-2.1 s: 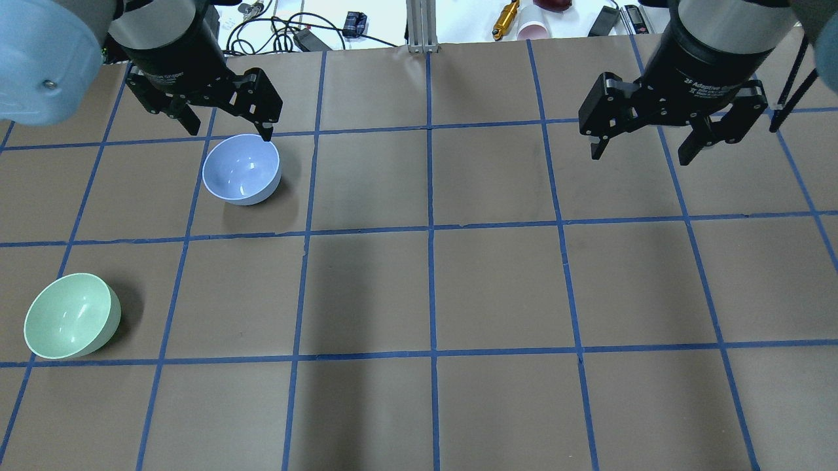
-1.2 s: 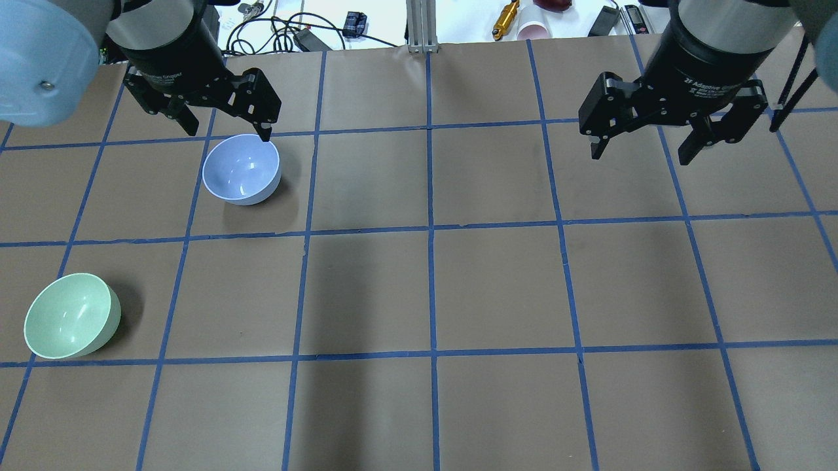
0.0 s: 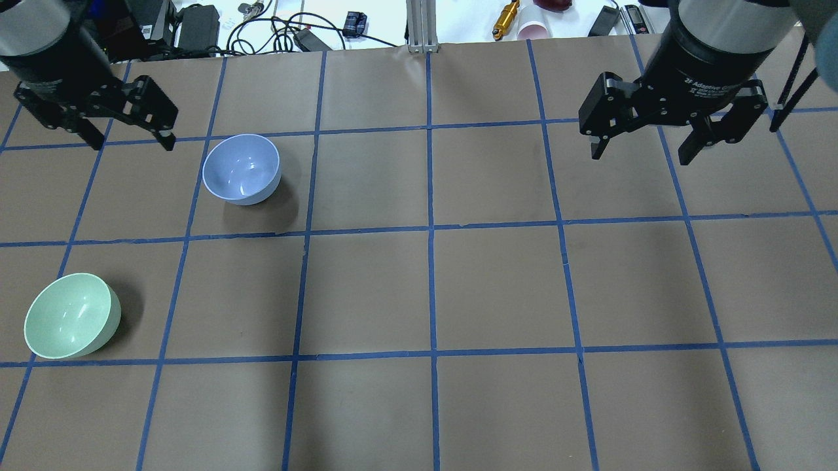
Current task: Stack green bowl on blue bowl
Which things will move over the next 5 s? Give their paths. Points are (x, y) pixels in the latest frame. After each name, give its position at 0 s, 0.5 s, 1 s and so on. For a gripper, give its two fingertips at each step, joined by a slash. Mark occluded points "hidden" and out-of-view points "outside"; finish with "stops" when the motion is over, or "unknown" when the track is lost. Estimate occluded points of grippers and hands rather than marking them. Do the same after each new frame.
robot's left gripper: (107, 146)/(173, 146) (14, 189)/(74, 188) outside/(25, 232) outside/(22, 265) outside/(29, 286) (23, 307)/(62, 309) (30, 318)/(68, 320) (33, 324)/(70, 324) (36, 324)/(72, 325) (50, 327)/(69, 327) (59, 326)/(64, 326)

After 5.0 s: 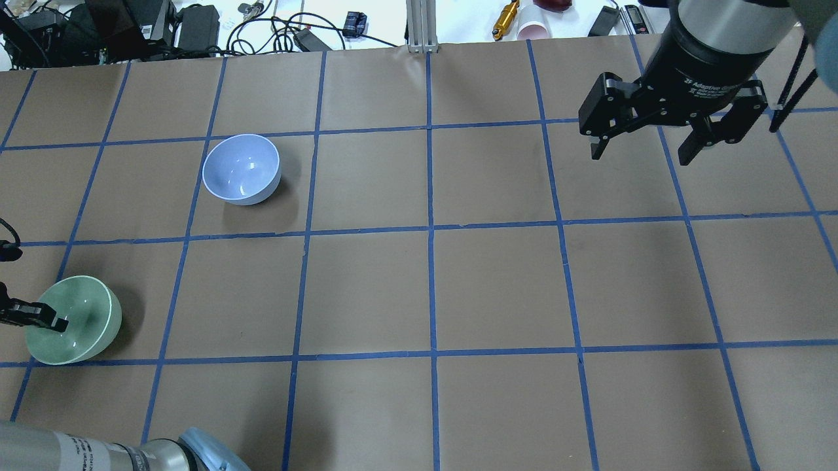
green bowl: (73, 321) (74, 321) (75, 319) (75, 310) (74, 284) (103, 244) (145, 206) (191, 168) (204, 148) (212, 145) (221, 146)
robot's left gripper: (59, 326)/(64, 326) (58, 326)/(63, 326) (58, 326)/(62, 326) (59, 318)/(62, 318) (58, 291)/(61, 291) (86, 253)/(89, 253) (128, 216)/(131, 216) (173, 182)/(177, 181) (186, 164)/(190, 163) (190, 161)/(194, 160) (198, 158)/(202, 157)

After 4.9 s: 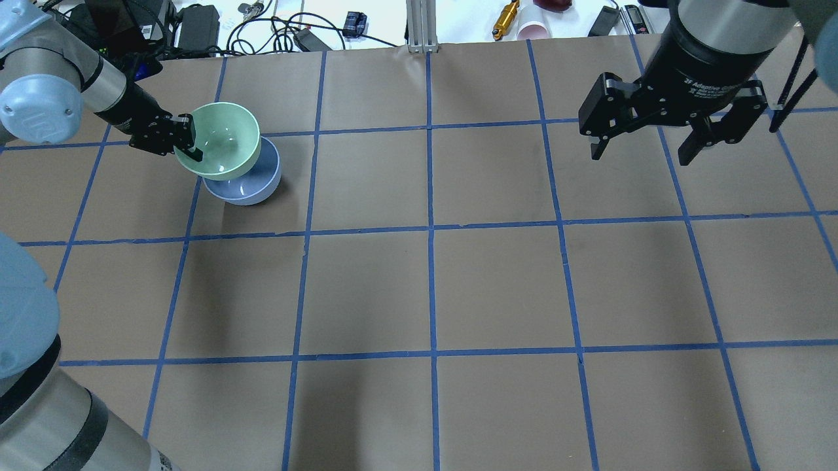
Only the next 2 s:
green bowl: (217, 141) (231, 156) (237, 163) stops
robot's left gripper: (196, 158)/(200, 157) (200, 159)/(203, 158) (184, 161)/(211, 153) (164, 143)/(209, 138) (178, 120)/(233, 123)

